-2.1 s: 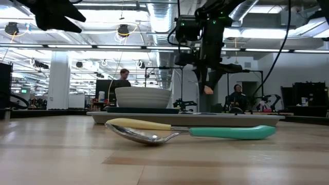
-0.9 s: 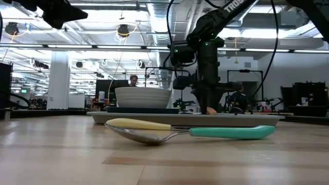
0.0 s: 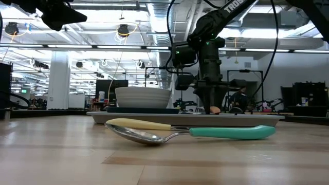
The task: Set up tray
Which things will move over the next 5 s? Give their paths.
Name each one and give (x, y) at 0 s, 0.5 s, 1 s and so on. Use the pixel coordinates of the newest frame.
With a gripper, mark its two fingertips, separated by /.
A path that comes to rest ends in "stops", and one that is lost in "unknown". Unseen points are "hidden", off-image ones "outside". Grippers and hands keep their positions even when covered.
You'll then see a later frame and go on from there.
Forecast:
robot's left gripper: (87, 17)/outside (86, 18)/(74, 1) (86, 18)/(74, 1) (86, 19)/(74, 2) (86, 19)/(74, 2) (85, 19)/(72, 1) (85, 20)/outside (86, 21)/outside (90, 34)/(81, 16) (92, 33)/(83, 12) (94, 39)/(79, 18)
robot's right gripper: (210, 115)/(215, 115) (209, 115)/(215, 116) (209, 115)/(215, 116) (204, 115)/(218, 116) (202, 94)/(214, 96) (214, 59)/(221, 67) (237, 81)/(236, 90) (234, 87)/(232, 92) (239, 96)/(236, 94) (233, 69)/(227, 69) (228, 43)/(223, 45)

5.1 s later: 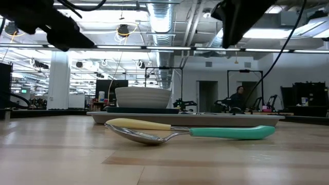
green-handled spoon: (191, 134) (191, 134) (191, 134) (191, 134) (191, 134) (191, 134) (193, 132) (198, 129) (204, 102) (208, 40) (213, 5)
robot's left gripper: (93, 44)/(75, 27) (108, 39)/(78, 53) (112, 80)/(77, 121) (115, 95)/(69, 146) (137, 95)/(90, 148) (154, 95)/(107, 147) (147, 108)/(118, 140) (132, 138)/(131, 139) (143, 99)/(143, 99) (158, 47)/(158, 47) outside
robot's right gripper: (235, 44)/(228, 47) (264, 29)/(253, 35) (297, 15)/(280, 24) (301, 12)/(283, 22) (299, 13)/(281, 22) (298, 13)/(281, 22) (298, 13)/(281, 22) (296, 9)/(279, 20) outside/(268, 6) (265, 0)/(253, 11) (228, 12)/(225, 13)

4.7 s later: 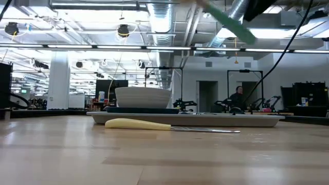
green-handled spoon: (209, 9) (215, 2) (216, 1) (216, 1) (217, 0) (217, 0) (217, 0) (215, 1) (212, 2) (210, 2) (204, 3)
robot's right gripper: (258, 15)/(249, 21) outside outside outside outside outside outside outside outside outside outside

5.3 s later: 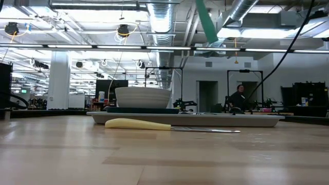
green-handled spoon: (200, 4) (194, 35) (190, 66) (200, 82) (206, 90) (198, 96) (196, 95) stops
robot's right gripper: outside (176, 28)/(176, 28) (173, 61)/(173, 61) (189, 82)/(189, 82) (195, 92)/(195, 92) (190, 101)/(190, 101) stops

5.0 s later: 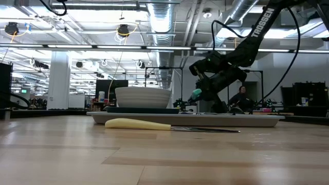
green-handled spoon: (195, 95) (199, 102) (197, 111) hidden hidden hidden hidden hidden hidden hidden hidden
robot's left gripper: outside outside outside outside outside (100, 24)/(91, 16) (144, 72)/(139, 72) (156, 110)/(152, 115) (144, 120)/(139, 125) (131, 128)/(126, 131) (125, 129)/(121, 131)
robot's right gripper: (188, 100)/(188, 100) (192, 105)/(192, 105) (189, 104)/(192, 108) (190, 103)/(193, 107) (193, 71)/(195, 77) (222, 48)/(223, 53) (239, 22)/(239, 28) (254, 19)/(252, 25) (257, 17)/(255, 24) (256, 14)/(254, 21) (249, 12)/(247, 20)

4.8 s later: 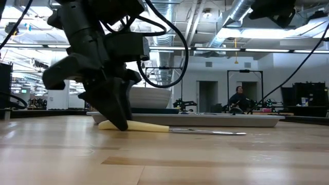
yellow-handled knife: (168, 128) (186, 106) (212, 71) hidden hidden hidden hidden hidden hidden hidden hidden
robot's left gripper: (125, 130)/(122, 131) (132, 119)/(128, 120) (187, 27)/(184, 23) outside outside outside outside outside outside outside outside
robot's right gripper: (253, 11)/(251, 18) outside outside outside outside outside outside outside outside outside outside

